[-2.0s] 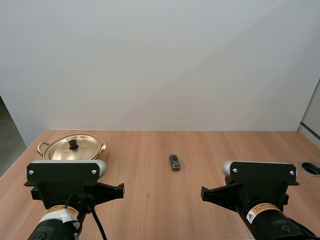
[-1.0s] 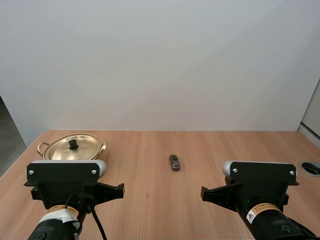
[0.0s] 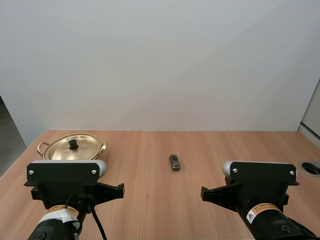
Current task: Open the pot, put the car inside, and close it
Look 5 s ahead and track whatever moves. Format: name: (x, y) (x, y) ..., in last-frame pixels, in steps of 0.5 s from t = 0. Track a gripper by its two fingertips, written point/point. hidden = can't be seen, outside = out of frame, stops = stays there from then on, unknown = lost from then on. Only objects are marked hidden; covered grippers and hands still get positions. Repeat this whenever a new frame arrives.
robot's left gripper: (96, 168)/(96, 168) (96, 168)/(96, 168) (96, 168)/(96, 168) (96, 168)/(96, 168) (95, 164)/(95, 164) (94, 161)/(94, 161) (94, 160)/(94, 160) (88, 145)/(88, 145) (68, 109)/(68, 109) (36, 93)/(36, 93) (24, 76)/(45, 85)
robot's right gripper: (229, 176)/(229, 176) (229, 176)/(229, 176) (229, 176)/(229, 176) (228, 176)/(228, 176) (223, 176)/(223, 176) (219, 176)/(219, 176) (219, 175)/(219, 175) (230, 157)/(230, 157) (257, 131)/(257, 131) (245, 124)/(245, 124) (221, 75)/(221, 75)

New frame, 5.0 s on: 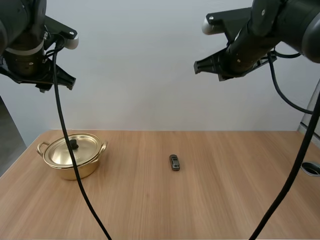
gold pot lid with black knob: (73, 150) (73, 150) (73, 150) (73, 150) (73, 150) (74, 151) (64, 127) (50, 94) (35, 52) (34, 59) (36, 59)
robot's left gripper: (24, 76)/(44, 85) (58, 106)/(86, 112) (51, 137)/(78, 143) (59, 135)/(84, 140) (65, 140)/(88, 144) (72, 143)/(81, 144) (70, 132)/(79, 132) (49, 83)/(61, 84) (26, 35)/(43, 39) (25, 43)/(43, 47) (26, 43)/(43, 47)
robot's right gripper: (221, 77)/(221, 77) (215, 75)/(215, 75) (210, 102)/(215, 101) (210, 104)/(215, 103) (210, 105)/(215, 105) (210, 105)/(215, 105) (210, 105)/(215, 105) (197, 100)/(199, 100) (166, 146)/(185, 144) (163, 139)/(182, 134) (165, 161)/(183, 155)

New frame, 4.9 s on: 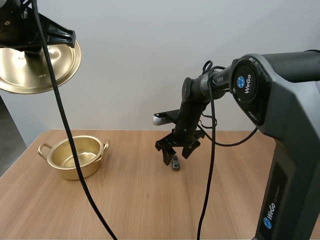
gold pot lid with black knob: (36, 59) (36, 59) (36, 59) (28, 50) (8, 27) hidden hidden hidden hidden hidden hidden
small dark gray toy car: (174, 163) (174, 163) (175, 163) (164, 154) (137, 131) (113, 130) (91, 143) (77, 152) (74, 154) (72, 157) (71, 164)
robot's left gripper: (26, 43)/(43, 47) (26, 43)/(43, 46) (26, 43)/(43, 46) (24, 41)/(42, 45) outside outside outside outside outside stops
robot's right gripper: (165, 161)/(183, 155) (166, 164)/(183, 157) (166, 170)/(183, 164) (167, 160)/(175, 157) (137, 115)/(144, 113) (92, 152)/(99, 147) (75, 147)/(82, 141) (71, 152)/(77, 147) (70, 154)/(76, 149) (64, 160)/(71, 154) (65, 157)/(77, 142)

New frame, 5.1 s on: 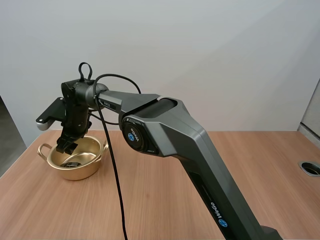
gold pot lid with black knob: hidden (0, 32) (37, 91) (59, 134) (64, 147) (70, 145) (72, 145) (74, 152) stops
robot's left gripper: outside outside (26, 80)/(43, 84) (61, 120)/(72, 123) (61, 134)/(70, 136) (69, 137)/(78, 138) (71, 136)/(80, 137) (72, 143)/(81, 144) (72, 143)/(81, 144) (65, 139)/(87, 144) (60, 125)/(83, 132)
robot's right gripper: (67, 151)/(79, 134) (81, 107)/(95, 91) (149, 27)/(171, 18) outside outside outside outside outside outside outside outside

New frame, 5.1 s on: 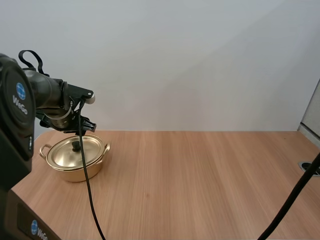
robot's left gripper: (60, 124)/(83, 131) (58, 122)/(81, 130) (70, 79)/(72, 79) outside (54, 20)/(54, 20) (59, 70)/(59, 70) (75, 144)/(75, 144) (75, 156)/(75, 156) (89, 153)/(89, 153) (94, 161)/(94, 161) (97, 169)/(97, 169)
robot's right gripper: outside outside outside outside (250, 4)/(250, 4) (222, 59)/(222, 59) (214, 139)/(214, 139) (219, 145)/(219, 145) (235, 139)/(235, 139) (230, 159)/(230, 159) (225, 160)/(225, 160)

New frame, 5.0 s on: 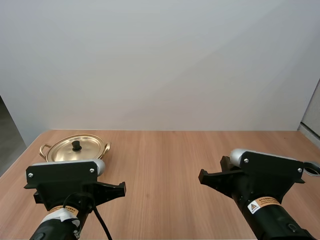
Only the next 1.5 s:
robot's right gripper: (225, 160)/(225, 160) (220, 166)/(220, 166) (226, 176)/(226, 176) (226, 176)/(226, 176)

